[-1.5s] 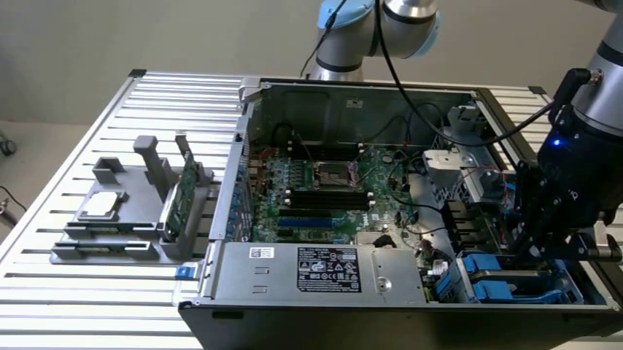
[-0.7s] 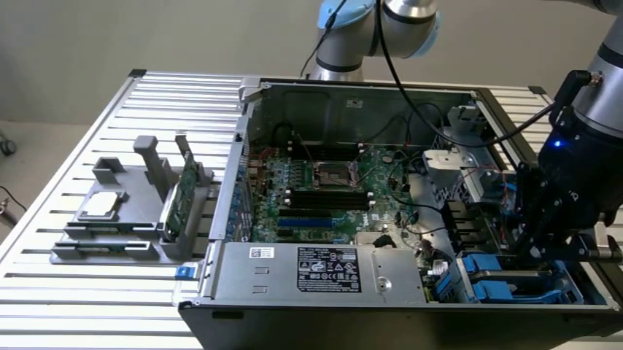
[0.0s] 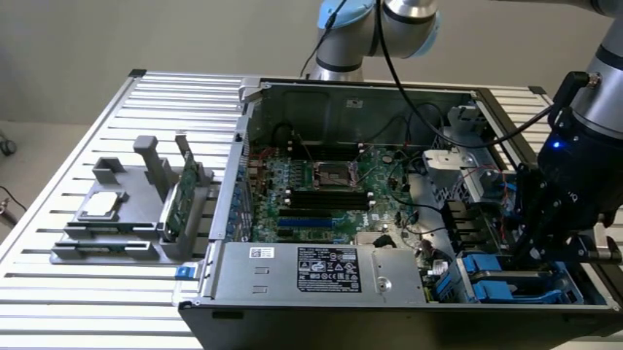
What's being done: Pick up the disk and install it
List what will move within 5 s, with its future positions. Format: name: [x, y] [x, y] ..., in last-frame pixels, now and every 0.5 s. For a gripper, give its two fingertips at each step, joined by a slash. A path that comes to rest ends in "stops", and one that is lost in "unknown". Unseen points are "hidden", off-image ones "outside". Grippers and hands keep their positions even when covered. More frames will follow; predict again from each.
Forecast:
gripper: [522, 267]/[520, 263] [523, 271]/[517, 259] [523, 268]/[517, 257] [523, 266]/[517, 254] [516, 265]/[510, 253] [506, 264]/[501, 253] [504, 264]/[499, 253] [504, 264]/[499, 253] [504, 264]/[499, 252] [504, 260]/[498, 249] [508, 251]/[502, 239]

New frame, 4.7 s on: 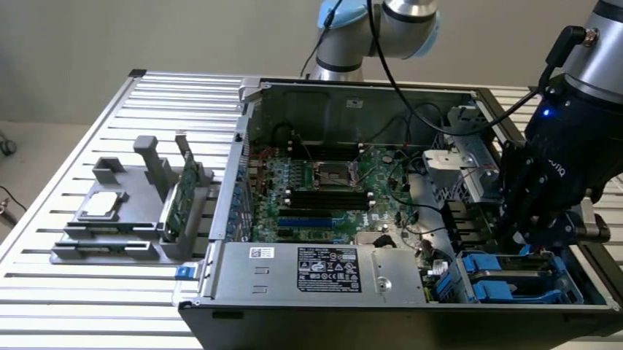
gripper: [505, 256]/[499, 245] [510, 247]/[504, 236] [513, 241]/[507, 230] [517, 238]/[511, 227] [521, 238]/[515, 227] stops

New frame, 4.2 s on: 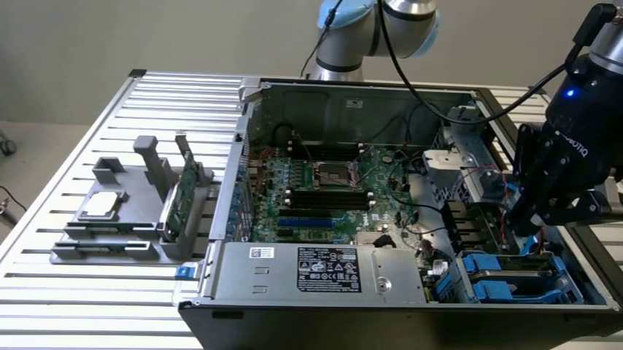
gripper: [521, 239]/[515, 228] [520, 235]/[517, 231] [519, 235]/[516, 231] [519, 238]/[516, 233] [519, 243]/[516, 238] [517, 247]/[514, 242] [515, 250]/[512, 245] [514, 254]/[511, 249] stops

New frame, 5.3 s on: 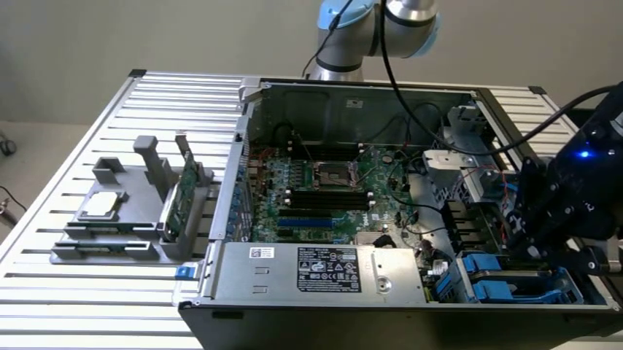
gripper: [517, 259]/[514, 254] [517, 261]/[515, 256] [517, 262]/[515, 256] [518, 262]/[516, 257] [518, 263]/[516, 258] [518, 264]/[515, 259] [517, 265]/[514, 259] [516, 266]/[514, 260] [515, 268]/[512, 262] [516, 272]/[510, 258] [521, 269]/[514, 251]

